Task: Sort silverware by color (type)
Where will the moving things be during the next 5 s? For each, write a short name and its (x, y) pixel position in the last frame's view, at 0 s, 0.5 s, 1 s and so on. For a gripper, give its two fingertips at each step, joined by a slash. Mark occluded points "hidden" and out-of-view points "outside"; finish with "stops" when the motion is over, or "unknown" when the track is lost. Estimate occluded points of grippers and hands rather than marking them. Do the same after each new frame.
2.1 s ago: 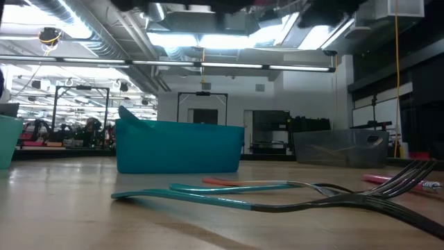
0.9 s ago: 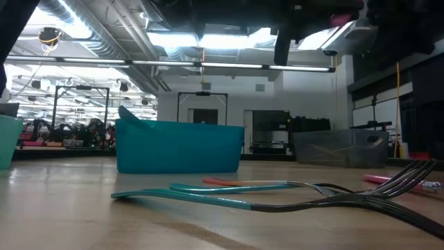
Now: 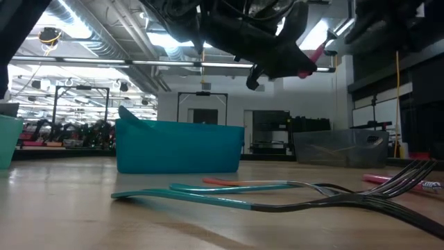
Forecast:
pink-handled utensil: (318, 53) (320, 52) (320, 51) (318, 51) (333, 50) (398, 39) hidden hidden hidden hidden hidden
robot's left gripper: (313, 69)/(315, 68) (315, 67)/(317, 66) (315, 67)/(317, 66) (315, 67)/(317, 65) (316, 69)/(321, 63) (317, 81)/(321, 75) stops
robot's right gripper: (351, 43)/(361, 57) (311, 46)/(321, 59) (306, 47)/(315, 57) (306, 47)/(308, 49) (311, 51)/(312, 52) (376, 59)/(376, 59) outside outside outside outside outside

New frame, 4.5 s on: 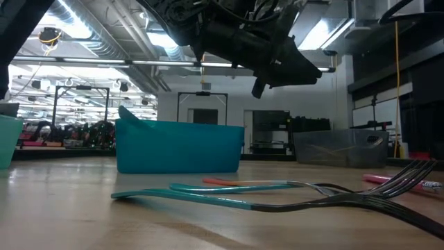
robot's left gripper: (317, 80)/(321, 75) (317, 80)/(321, 75) (317, 79)/(321, 75) (325, 74)/(328, 69) (337, 50)/(338, 43) (284, 119)/(281, 116) (262, 140)/(256, 138) (272, 136)/(265, 135) (272, 161)/(260, 162) (269, 179)/(257, 180) (269, 188)/(257, 190)
robot's right gripper: outside outside outside outside outside outside outside (435, 33)/(442, 41) (424, 30)/(430, 39) (424, 29)/(429, 38) (417, 28)/(420, 36)

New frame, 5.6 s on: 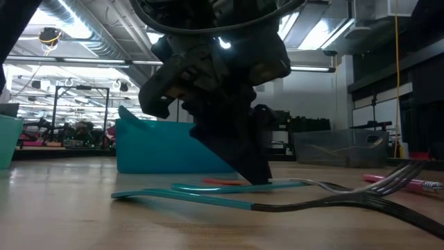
orange-handled fork: (311, 182) (305, 181) (303, 181) (331, 144) (298, 160) (307, 146) (315, 107) (270, 60) (224, 28) (175, 22) (135, 17)
robot's left gripper: (265, 189)/(262, 190) (263, 189)/(263, 189) (263, 183)/(263, 184) (292, 148)/(292, 148) (259, 167)/(259, 167) (276, 151)/(276, 151) (291, 116)/(291, 116) (258, 58)/(258, 58) (211, 22)/(211, 22) (166, 21)/(166, 21) (116, 17)/(116, 17)
robot's right gripper: (416, 27)/(419, 36) (416, 27)/(418, 36) (416, 27)/(418, 36) (416, 27)/(418, 35) (416, 27)/(418, 35) (416, 27)/(418, 35) (416, 27)/(418, 35) (408, 26)/(411, 34) (391, 23)/(394, 30) (345, 39)/(349, 44) (313, 45)/(315, 49)

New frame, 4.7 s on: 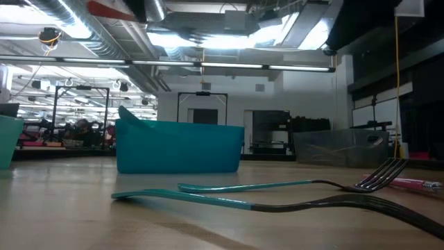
orange-handled fork: (154, 24) (122, 13) (90, 3) hidden hidden hidden hidden hidden hidden hidden hidden
robot's left gripper: (146, 22)/(146, 22) (94, 9)/(94, 9) outside outside outside outside outside outside outside outside outside
robot's right gripper: (330, 43)/(333, 47) (303, 46)/(304, 49) (283, 45)/(284, 49) (278, 52)/(279, 55) (277, 55)/(278, 58) (274, 53)/(275, 55) stops

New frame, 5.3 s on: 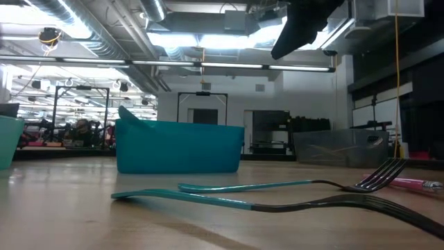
teal-handled fork: (284, 207) (284, 207) (284, 207) (284, 207) (284, 207) (282, 208) (282, 208) (281, 209) (286, 202) (310, 166) (327, 201)
robot's left gripper: outside (107, 38)/(107, 30) (193, 5)/outside (191, 50)/(176, 32) (193, 157)/(167, 164) (196, 191)/(170, 203) (179, 200)/(153, 213) (172, 222)/(150, 234) (166, 225)/(156, 230) (217, 163)/(213, 165) (237, 135)/(236, 135)
robot's right gripper: (274, 53)/(275, 56) (274, 53)/(275, 56) (274, 53)/(275, 56) (275, 52)/(276, 55) (276, 52)/(276, 55) (276, 52)/(276, 55) (276, 52)/(276, 55) (289, 49)/(288, 53) (319, 15)/(316, 20) (338, 30)/(335, 35) (340, 43)/(337, 47)

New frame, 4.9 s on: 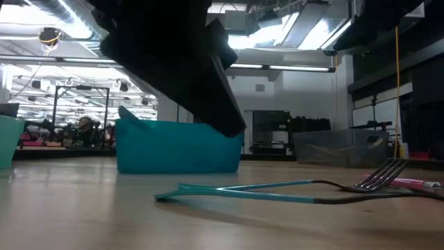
teal-handled fork: (327, 201) (327, 201) (327, 201) (327, 201) (327, 201) (317, 199) (258, 190) (201, 187) (168, 186) (141, 183) (133, 180)
robot's left gripper: (239, 134)/(238, 134) (257, 146)/(256, 144) (266, 155)/(259, 156) (242, 186)/(221, 193) (230, 199)/(209, 207) (211, 204)/(195, 210) (133, 215)/(122, 218) (95, 222)/(85, 227) (64, 230)/(51, 236) (50, 199)/(41, 202) (64, 193)/(57, 196)

